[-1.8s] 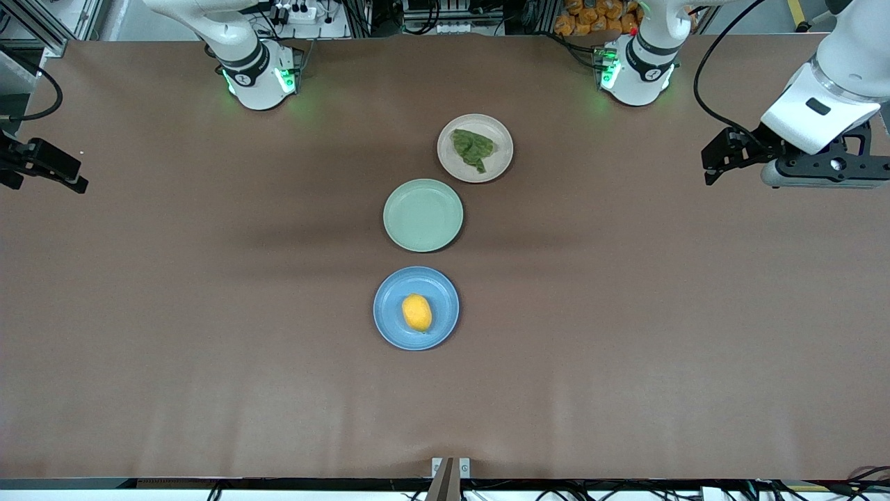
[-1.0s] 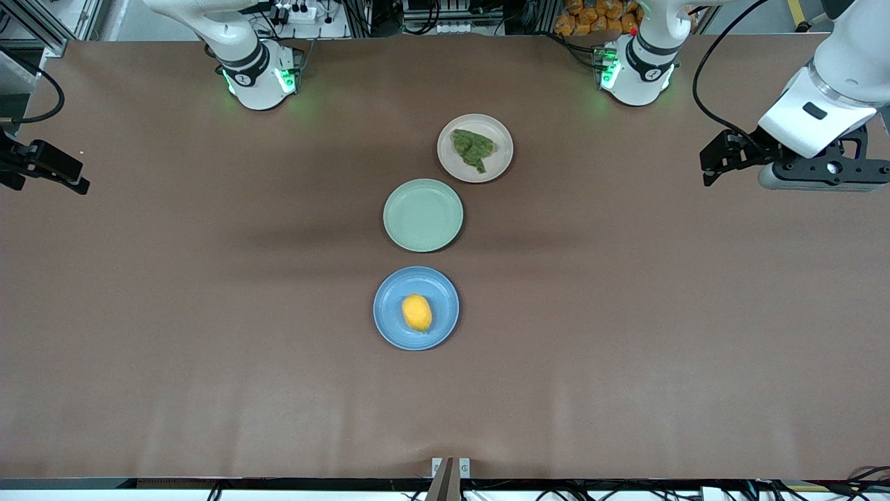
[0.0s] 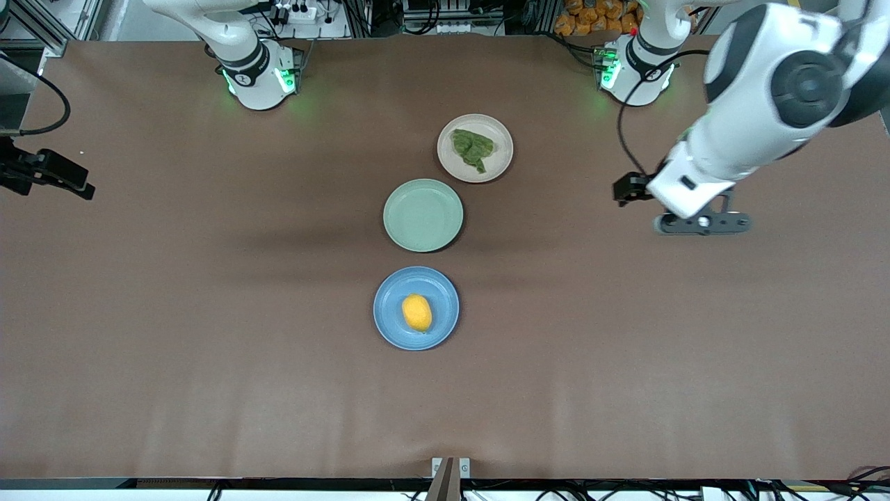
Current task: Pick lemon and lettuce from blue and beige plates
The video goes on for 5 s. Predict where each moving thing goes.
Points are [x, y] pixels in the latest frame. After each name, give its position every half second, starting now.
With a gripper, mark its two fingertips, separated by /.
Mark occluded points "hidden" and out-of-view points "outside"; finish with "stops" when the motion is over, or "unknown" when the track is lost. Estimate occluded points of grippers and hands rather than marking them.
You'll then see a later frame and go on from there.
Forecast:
yellow lemon: [417, 313] [417, 313] [417, 313] [417, 313] [417, 313] [417, 313] [417, 313] [417, 313] [417, 313] [417, 313] [389, 303]
robot's left gripper: [622, 203]/[671, 202] [554, 179]/[599, 175] [500, 153]/[539, 146] [463, 152]/[498, 144] [452, 148]/[485, 141] [453, 148]/[485, 141] [456, 150]/[486, 144] [464, 150]/[476, 147] [470, 151]/[471, 150] [479, 153]/[480, 153] [512, 191]/[514, 190]
robot's right gripper: [33, 190]/[91, 194] [77, 202]/[130, 213] [194, 250]/[236, 267] [298, 283]/[333, 303] [378, 291]/[413, 303] [393, 298]/[429, 306] [392, 314]/[429, 320] [395, 317]/[431, 322] [400, 314]/[435, 318] [404, 315]/[432, 318] [401, 313]/[427, 317]

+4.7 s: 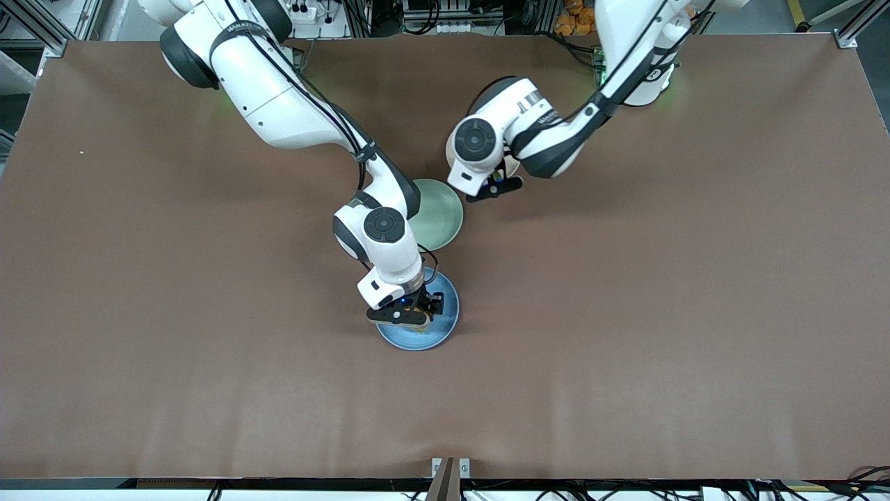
yellow lemon: [417, 313] [373, 298] [330, 283] [278, 265] [235, 269] [206, 274] [218, 284] stops
robot's left gripper: [486, 160]/[488, 160] [534, 211]/[536, 211] [604, 256]/[605, 255] [639, 289]/[640, 288] [640, 302]/[650, 298] [631, 311]/[665, 297] [636, 303]/[674, 289] [660, 272]/[702, 259] [696, 225]/[748, 220] [701, 190]/[758, 192] [710, 179]/[769, 182]
robot's right gripper: [405, 315]/[431, 318] [399, 307]/[425, 311] [360, 294]/[389, 301] [265, 254]/[296, 257] [214, 265]/[245, 263] [193, 274]/[222, 269] [206, 285]/[233, 280] [207, 291]/[236, 286] [168, 274]/[210, 266] [106, 214]/[158, 208] [60, 189]/[122, 190]

